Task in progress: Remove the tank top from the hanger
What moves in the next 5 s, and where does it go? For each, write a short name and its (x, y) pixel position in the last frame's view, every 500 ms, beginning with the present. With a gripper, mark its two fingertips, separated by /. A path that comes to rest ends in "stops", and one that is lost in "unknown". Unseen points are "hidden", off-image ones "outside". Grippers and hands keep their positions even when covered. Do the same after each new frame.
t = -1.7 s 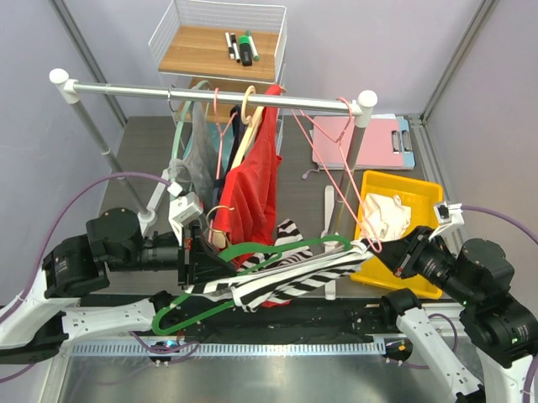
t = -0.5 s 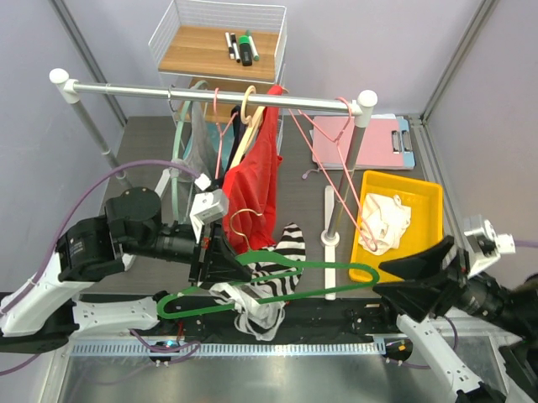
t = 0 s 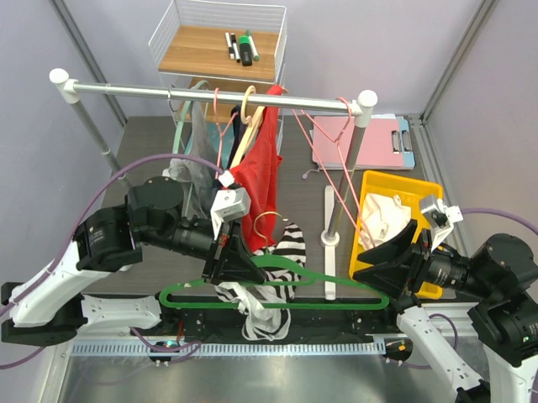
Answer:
green hanger: (274, 285) (283, 281) (292, 276) (297, 276) (298, 286) (298, 302) (298, 320) (299, 320) (299, 319) (303, 307) (312, 293)
black and white striped tank top: (267, 282) (270, 283) (273, 284) (274, 284) (275, 282) (277, 289) (279, 298) (280, 301) (280, 304) (266, 296) (238, 283)
robot's left gripper: (264, 277)/(263, 277) (276, 274)/(276, 275) (290, 266)/(290, 266) (292, 253)/(293, 259) (237, 232)/(236, 258) (233, 257)/(232, 271) (243, 284)/(232, 314) (257, 281)/(242, 316) (259, 297)/(256, 304) (227, 262)/(227, 262) (192, 233)/(192, 233)
robot's right gripper: (354, 272)/(358, 255) (357, 280)/(359, 259) (353, 274)/(353, 268) (357, 278)/(357, 277) (362, 289)/(362, 288) (371, 317)/(371, 316) (374, 322)/(374, 321) (374, 323)/(374, 321) (374, 321)/(373, 320) (370, 310)/(369, 309) (378, 306)/(378, 305)

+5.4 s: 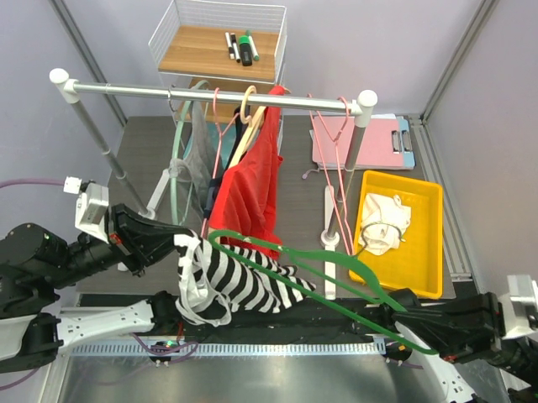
green hanger: (324, 284) (353, 270) (359, 277) (358, 279) (351, 290) (329, 332) (325, 341) (319, 335) (312, 322) (274, 285) (231, 239)
black and white striped tank top: (235, 280) (264, 292) (273, 288) (279, 285) (288, 291) stops
robot's left gripper: (194, 231)/(194, 231) (262, 247)/(262, 247) (288, 242)/(288, 243) (289, 230)/(295, 239) (259, 223)/(272, 245) (202, 227)/(200, 266) (278, 272)/(268, 304) (277, 318)/(260, 349) (283, 323)/(283, 323) (231, 291)/(231, 291) (189, 258)/(189, 258)
robot's right gripper: (397, 307)/(397, 306) (430, 312)/(431, 310) (439, 319)/(439, 317) (435, 323)/(435, 322) (430, 325)/(430, 324) (410, 355)/(410, 354) (395, 349)/(395, 348) (392, 339)/(391, 338) (389, 331)/(389, 330) (391, 316)/(398, 290) (393, 298)/(406, 277)

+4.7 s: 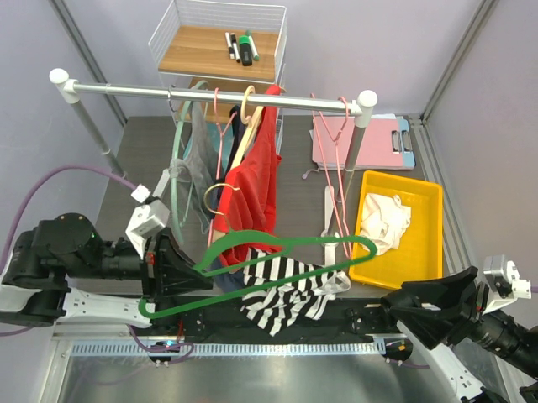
green hanger: (254, 267) (217, 223) (249, 198) (259, 181) (265, 167) (277, 160) (280, 171) (278, 171) (277, 170) (280, 170) (281, 167)
black and white striped tank top: (288, 289) (288, 289) (288, 289) (288, 289) (288, 289) (288, 289) (288, 289) (288, 289) (288, 289) (284, 291) (293, 275)
robot's left gripper: (215, 281)/(215, 282) (187, 246)/(188, 247) (237, 215)/(237, 215) (206, 204)/(206, 205) (255, 188)/(256, 188) (265, 174)/(265, 174) (270, 186)/(271, 186) (237, 191)/(265, 203) (225, 201)/(250, 219) (196, 199)/(216, 217) (200, 202)/(222, 220)
robot's right gripper: (392, 305)/(402, 282) (394, 297)/(407, 276) (392, 295)/(406, 276) (390, 294)/(404, 276) (388, 293)/(402, 276) (374, 284)/(388, 271) (347, 271)/(362, 264) (326, 252)/(344, 247) (303, 260)/(321, 253) (272, 301)/(294, 280) (290, 277)/(291, 276)

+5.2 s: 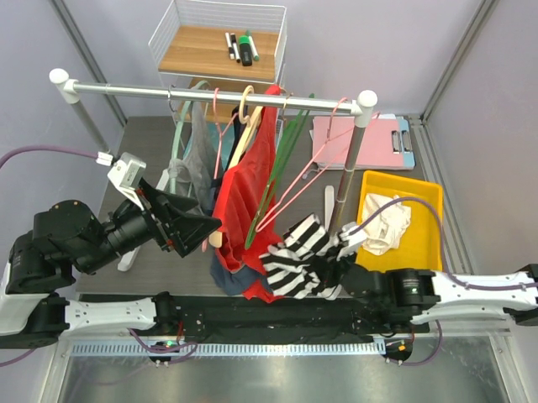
black and white striped tank top: (303, 260) (355, 228) (367, 216) (388, 215) (397, 229) (398, 235) stops
cream hanger: (244, 155) (244, 155) (244, 155) (244, 155) (244, 155) (244, 155) (244, 155) (244, 155) (249, 154) (243, 151) (224, 158)
robot's left gripper: (200, 202)/(222, 219) (197, 201)/(220, 218) (200, 203)/(223, 220) (194, 200)/(215, 218) (201, 190)/(230, 207) (195, 170)/(228, 185) (224, 157)/(251, 169) (232, 152)/(247, 158) (240, 151)/(248, 154) (236, 149)/(241, 150) (220, 154)/(224, 155)
robot's right gripper: (310, 259)/(312, 258) (360, 234)/(363, 234) (369, 226)/(372, 227) (403, 213)/(406, 214) (391, 224)/(410, 241) (382, 196)/(408, 215) (360, 217)/(381, 221) (362, 228)/(384, 230) (365, 232)/(388, 234) (368, 234)/(392, 235) (370, 235)/(396, 236)

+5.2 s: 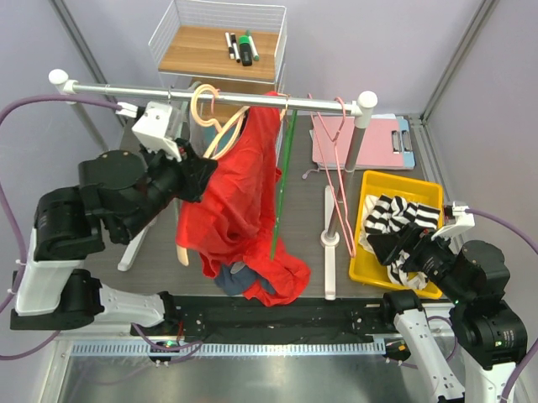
red tank top: (242, 210) (220, 216) (209, 235) (210, 255) (218, 275) (238, 281) (271, 298) (295, 310) (303, 294) (304, 292) (311, 298)
cream hanger: (218, 160) (192, 175) (178, 199) (181, 228) (198, 263) (224, 302) (274, 312) (304, 322) (318, 296) (327, 297) (330, 300)
robot's left gripper: (208, 159)/(212, 160) (174, 179)/(178, 180) (153, 212)/(156, 213) (161, 238)/(164, 241) (179, 270)/(180, 274) (198, 305)/(197, 310) (250, 307)/(248, 311) (285, 318)/(284, 323) (307, 295)/(307, 300) (320, 295)/(320, 300) (322, 296)/(322, 301)
robot's right gripper: (370, 235)/(396, 236) (368, 237)/(394, 237) (359, 246)/(380, 236) (354, 258)/(371, 241) (353, 276)/(361, 250) (352, 283)/(354, 255) (354, 297)/(352, 267) (360, 298)/(359, 269) (362, 308)/(360, 282) (361, 305)/(359, 291) (360, 304)/(360, 302)

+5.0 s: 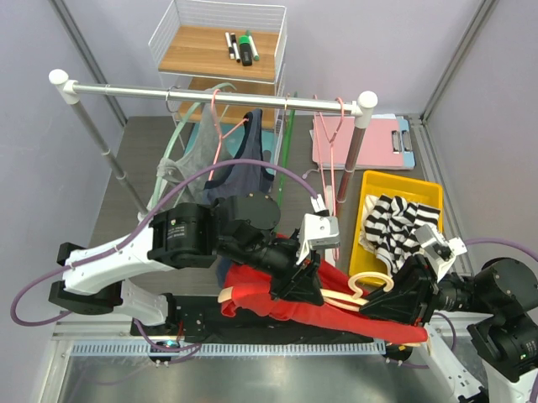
green hanger: (284, 165) (283, 164) (279, 164) (276, 169) stops
cream hanger: (330, 301) (337, 295) (341, 295) (341, 295) (340, 292) (341, 289) (343, 286) (343, 285) (345, 286) (349, 287) (351, 286)
robot's left gripper: (322, 296)/(322, 301) (302, 275)/(305, 302) (257, 271)/(257, 299) (262, 277)/(264, 295) (235, 271)/(237, 285) (241, 261)/(246, 270) (255, 257)/(260, 266) (259, 254)/(264, 261) (233, 243)/(233, 243) (216, 237)/(216, 237) (260, 267)/(260, 267)
robot's right gripper: (360, 303)/(359, 300) (361, 303)/(361, 299) (363, 307)/(363, 303) (363, 307)/(363, 303) (366, 303)/(366, 299) (367, 300)/(367, 296) (368, 300)/(368, 296) (368, 299)/(368, 296) (369, 301)/(369, 298) (382, 311)/(383, 306) (387, 309)/(387, 305)

